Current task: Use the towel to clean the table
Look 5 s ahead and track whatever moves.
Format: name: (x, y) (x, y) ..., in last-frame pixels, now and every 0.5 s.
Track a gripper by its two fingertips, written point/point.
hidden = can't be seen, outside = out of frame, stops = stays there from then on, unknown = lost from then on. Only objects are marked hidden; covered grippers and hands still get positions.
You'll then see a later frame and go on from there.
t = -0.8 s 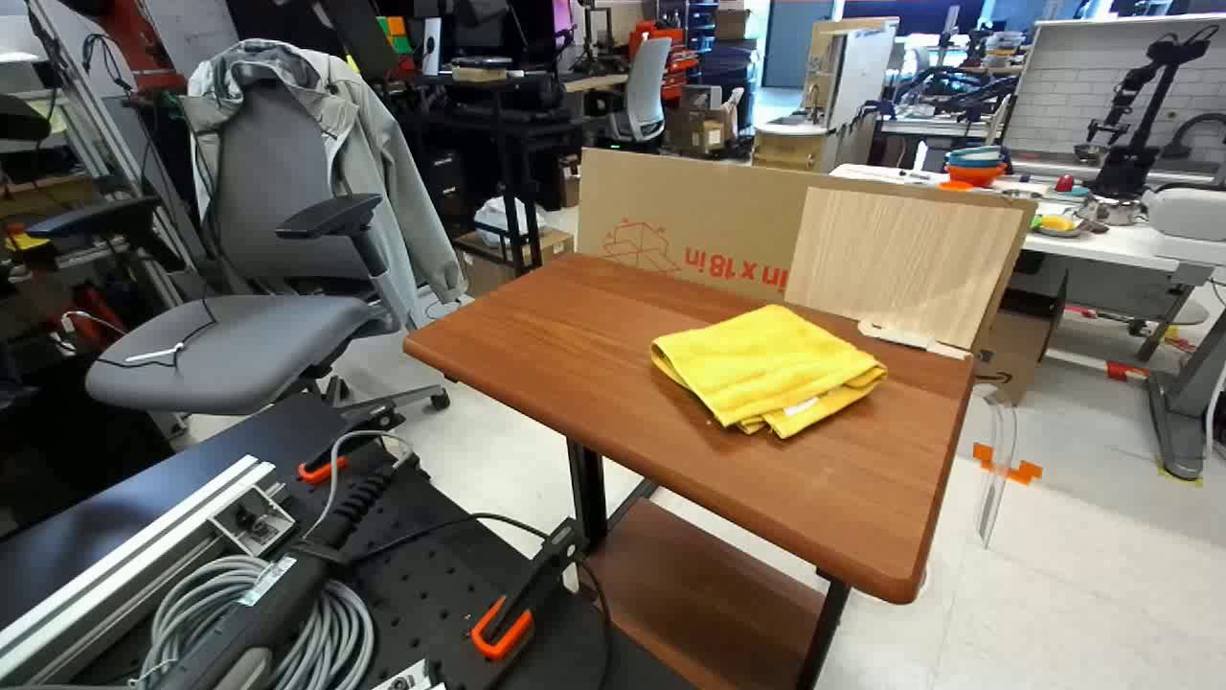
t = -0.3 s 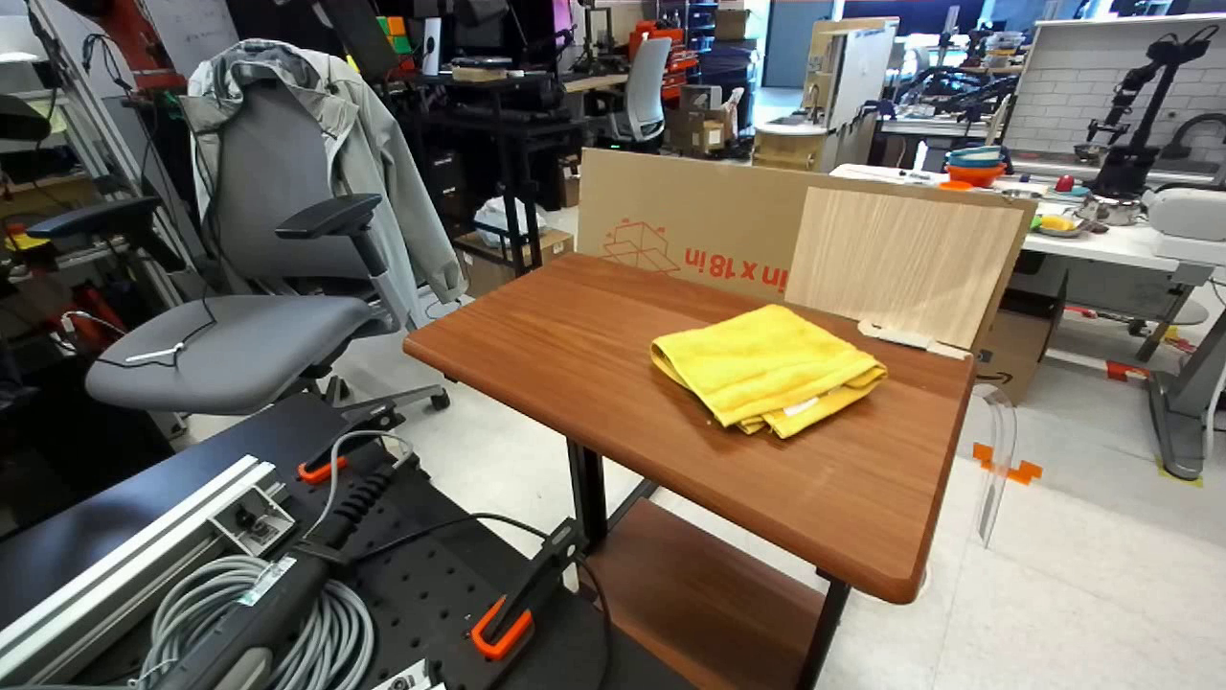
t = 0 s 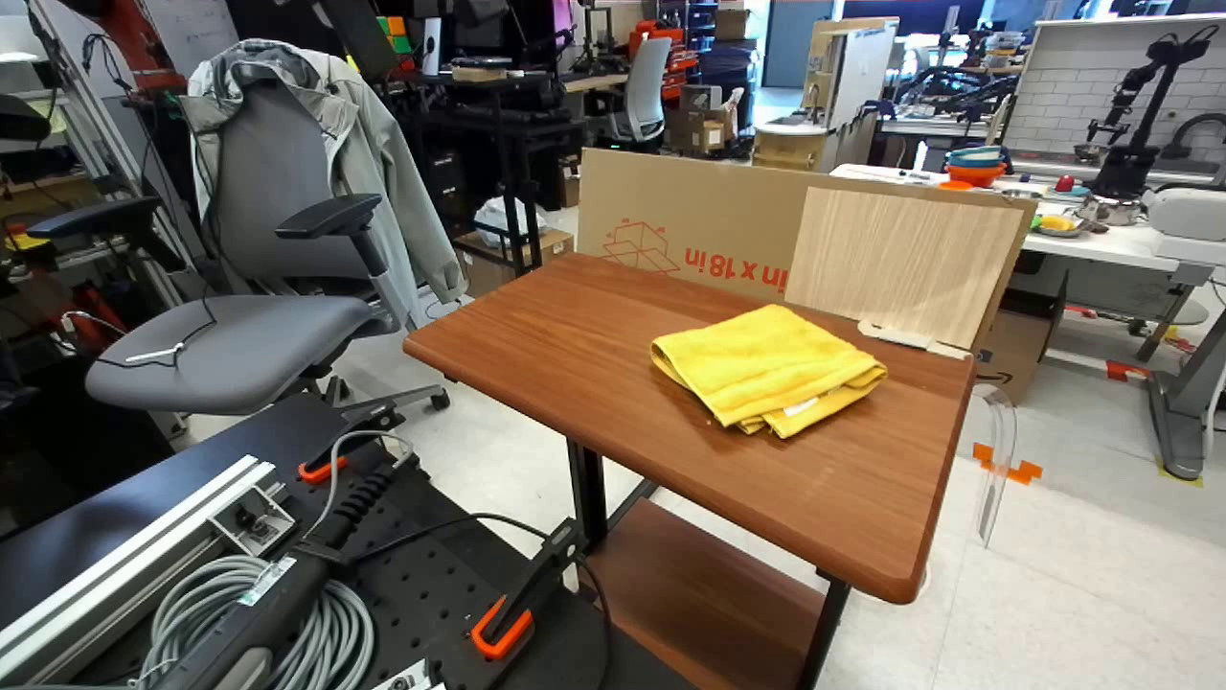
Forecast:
yellow folded towel: (768, 370) (768, 370) (768, 370) (768, 370) (768, 370) (768, 370) (768, 370) (772, 375) (759, 380) (699, 370) (557, 335)
gripper: (484, 17)/(386, 67) (484, 17)/(386, 67) (520, 105)/(412, 108) (626, 204)/(528, 167) (620, 211)/(527, 176) (728, 292)/(655, 259) (767, 331)/(710, 299) (771, 383)/(720, 347) (776, 389)/(725, 351) (710, 395)/(656, 360) (550, 349)/(496, 325)

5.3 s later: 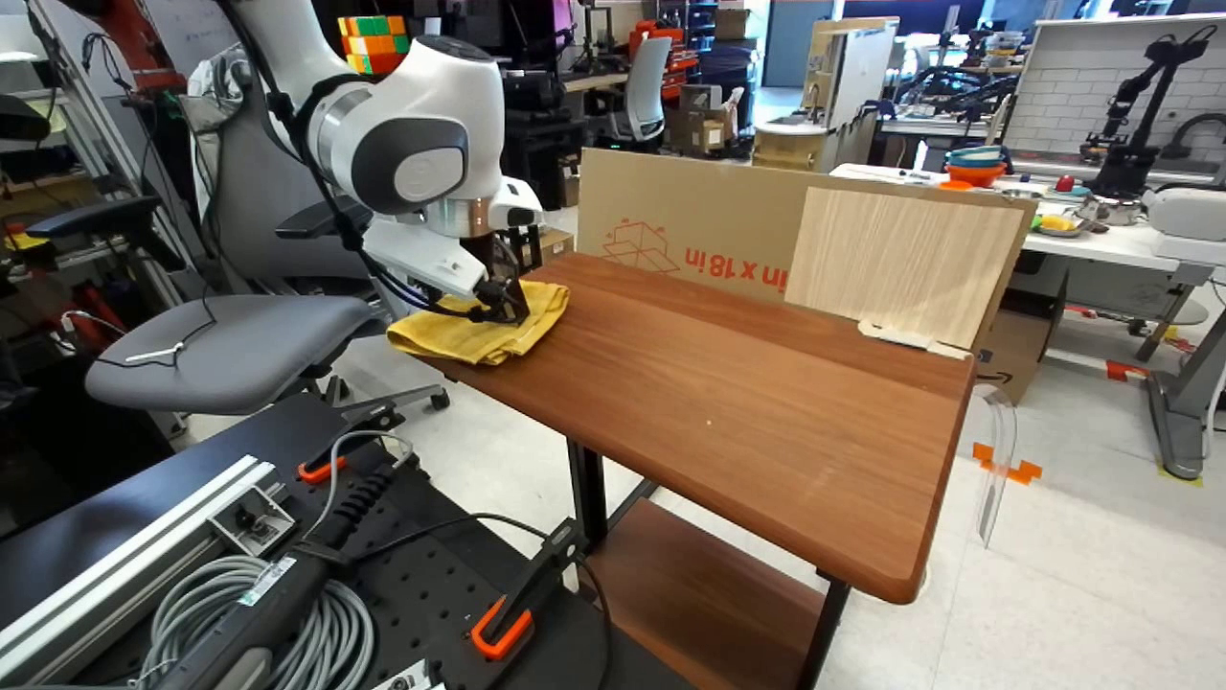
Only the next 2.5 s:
yellow folded towel: (481, 318) (622, 311) (739, 325) (749, 343) (719, 362) (692, 380)
gripper: (492, 333)/(438, 311) (629, 321)/(579, 298) (734, 324)/(683, 297) (858, 386)/(797, 345) (751, 411)/(694, 369) (688, 357)/(628, 324)

